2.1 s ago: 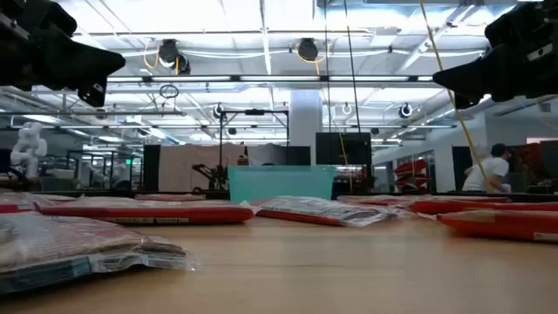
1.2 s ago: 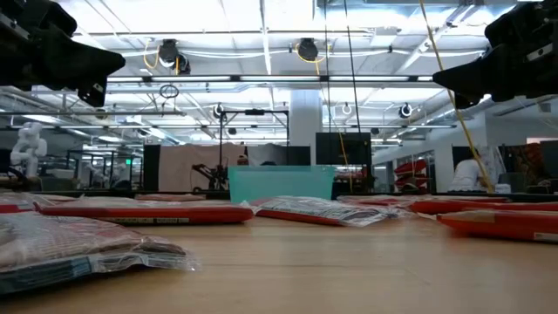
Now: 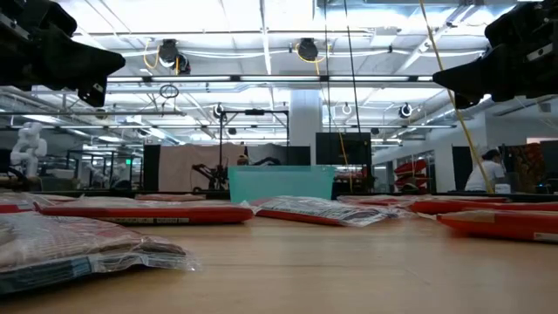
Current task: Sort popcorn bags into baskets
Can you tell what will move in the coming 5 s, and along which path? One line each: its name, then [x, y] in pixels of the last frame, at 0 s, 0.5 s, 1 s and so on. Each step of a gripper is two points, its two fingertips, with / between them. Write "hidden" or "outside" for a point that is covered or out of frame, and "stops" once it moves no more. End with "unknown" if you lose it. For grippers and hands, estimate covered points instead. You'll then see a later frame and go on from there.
robot's left gripper: [124, 62]/[121, 60] [124, 62]/[121, 60] [124, 63]/[121, 60] [124, 62]/[121, 60] [124, 62]/[121, 60] [124, 62]/[121, 60] [122, 31]/[120, 28] outside [137, 8]/[136, 6] [146, 123]/[144, 124] [149, 174]/[146, 185]
robot's right gripper: [436, 93]/[436, 93] [436, 93]/[436, 93] [436, 93]/[436, 93] [436, 93]/[436, 93] [436, 93]/[436, 93] [436, 93]/[436, 93] [436, 93]/[436, 93] [436, 92]/[436, 92] [431, 87]/[431, 87] [425, 92]/[425, 92] [424, 100]/[424, 100]

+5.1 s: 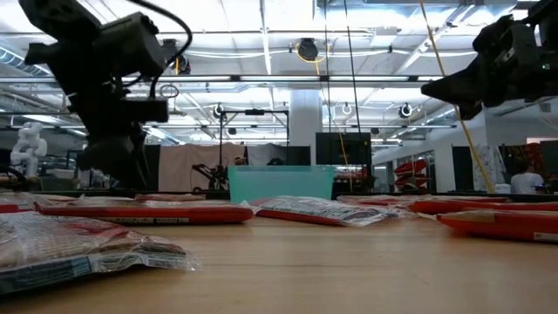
red popcorn bag: [170, 198] [170, 197] [178, 182] [197, 144] [211, 98] [220, 92] [230, 96] [268, 82] [268, 47] [272, 27] [271, 29]
robot's left gripper: [149, 181]/[145, 192] [158, 203]/[156, 210] [182, 165]/[182, 166] [186, 99]/[186, 99] [199, 62]/[199, 62] [208, 55]/[208, 55] [208, 55]/[208, 55] [197, 80]/[202, 80] [206, 86]/[208, 85] [230, 52]/[232, 45] [253, 63]/[254, 61]
robot's right gripper: [424, 103]/[424, 103] [420, 106]/[420, 106] [391, 92]/[391, 92] [296, 90]/[298, 92] [226, 85]/[238, 88] [231, 96]/[234, 97] [247, 98]/[248, 98] [284, 84]/[284, 83] [284, 37]/[284, 37] [288, 33]/[288, 33] [289, 26]/[289, 26]

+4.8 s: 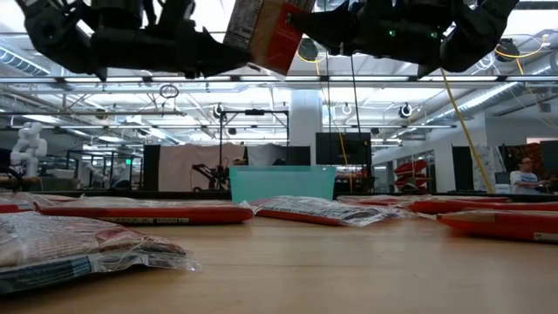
red popcorn bag: [270, 24] [263, 45] [249, 75] [247, 95] [252, 112] [267, 136] [276, 155] [277, 162] [279, 185] stops
robot's left gripper: [249, 62]/[253, 59] [243, 72]/[244, 73] [215, 95]/[216, 96] [214, 106]/[215, 108] [214, 104]/[216, 108] [203, 106]/[214, 117] [207, 116]/[219, 121] [215, 118]/[224, 120] [215, 118]/[224, 120] [226, 126]/[228, 123] [231, 124]/[229, 124]
robot's right gripper: [290, 20]/[290, 20] [292, 59]/[294, 61] [297, 58]/[308, 51] [249, 73]/[253, 59] [256, 89]/[256, 88] [283, 123]/[283, 123] [286, 139]/[286, 139] [288, 142]/[288, 141] [291, 148]/[292, 142] [298, 122]/[301, 121] [319, 124]/[320, 125]

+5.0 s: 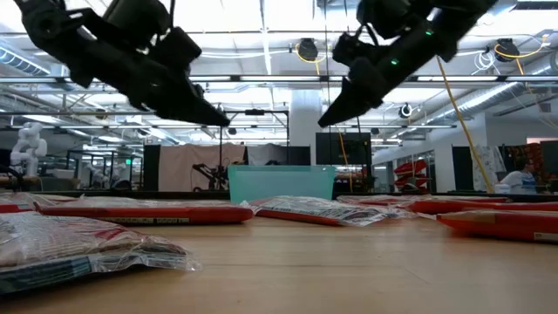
red popcorn bag: [279, 185] [279, 185] [279, 185] [280, 185] [283, 186] [287, 187] [287, 187] [287, 187] [287, 187] [288, 187] [292, 187]
teal plastic basket: [282, 184] [282, 184] [282, 184] [282, 184] [286, 184] [289, 184] [289, 184] [289, 184] [289, 184] [291, 184] [295, 184]
red popcorn bag: [96, 201] [96, 201] [96, 201] [96, 201] [96, 201] [96, 201] [96, 201] [96, 201] [93, 199] [128, 191] [203, 177]
robot's left gripper: [231, 124]/[229, 124] [239, 159]/[240, 160] [241, 152]/[241, 152] [235, 179]/[235, 180] [234, 186]/[234, 187] [174, 186]/[174, 187] [131, 188]/[141, 195] [127, 189]/[136, 192] [128, 206]/[129, 208] [172, 161]/[172, 161] [209, 85]/[209, 85]
robot's right gripper: [319, 124]/[320, 125] [335, 144]/[338, 144] [336, 158]/[338, 159] [327, 164]/[328, 164] [328, 165]/[329, 165] [317, 145]/[318, 145] [317, 145]/[317, 145] [316, 146]/[317, 146] [315, 144]/[316, 144] [307, 116]/[307, 116] [278, 100]/[283, 102]

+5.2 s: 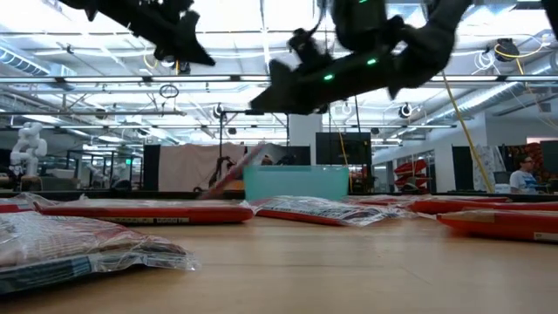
red popcorn bag: [234, 172] [184, 188] [153, 198] [150, 198] [149, 198] [151, 198] [154, 198] [163, 170] [174, 133] [192, 85] [203, 49]
robot's left gripper: [215, 63]/[215, 63] [186, 124]/[187, 124] [160, 189]/[166, 194] [117, 198]/[123, 205] [100, 189]/[106, 196] [99, 204]/[108, 212] [119, 207]/[119, 207] [156, 155]/[156, 155] [182, 89]/[182, 89] [201, 36]/[201, 36] outside
robot's right gripper: [251, 106]/[262, 109] [230, 117]/[244, 117] [242, 146]/[254, 143] [242, 147]/[253, 142] [241, 146]/[253, 142] [239, 146]/[249, 142] [237, 143]/[248, 139] [232, 130]/[244, 130] [224, 117]/[234, 124] [224, 105]/[235, 116] [223, 79]/[230, 95]

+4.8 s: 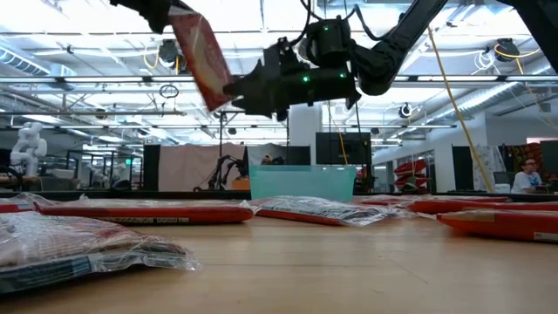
red popcorn bag: [201, 59] [206, 37] [210, 16] [213, 5] [217, 0] [220, 2] [224, 47] [282, 98] [291, 123] [297, 146] [302, 166]
robot's left gripper: [204, 19]/[204, 19] outside outside outside outside outside [200, 20]/[204, 24] [187, 61]/[192, 62] [212, 88]/[215, 88] [228, 100]/[230, 99] [228, 99]/[230, 99]
robot's right gripper: [223, 89]/[231, 103] [224, 63]/[229, 81] [228, 41]/[228, 55] [232, 15]/[228, 46] outside/[231, 25] [232, 13]/[230, 21] [245, 54]/[245, 56] [301, 97]/[301, 98] [319, 126]/[319, 127] [320, 151]/[320, 152] [321, 158]/[321, 161]

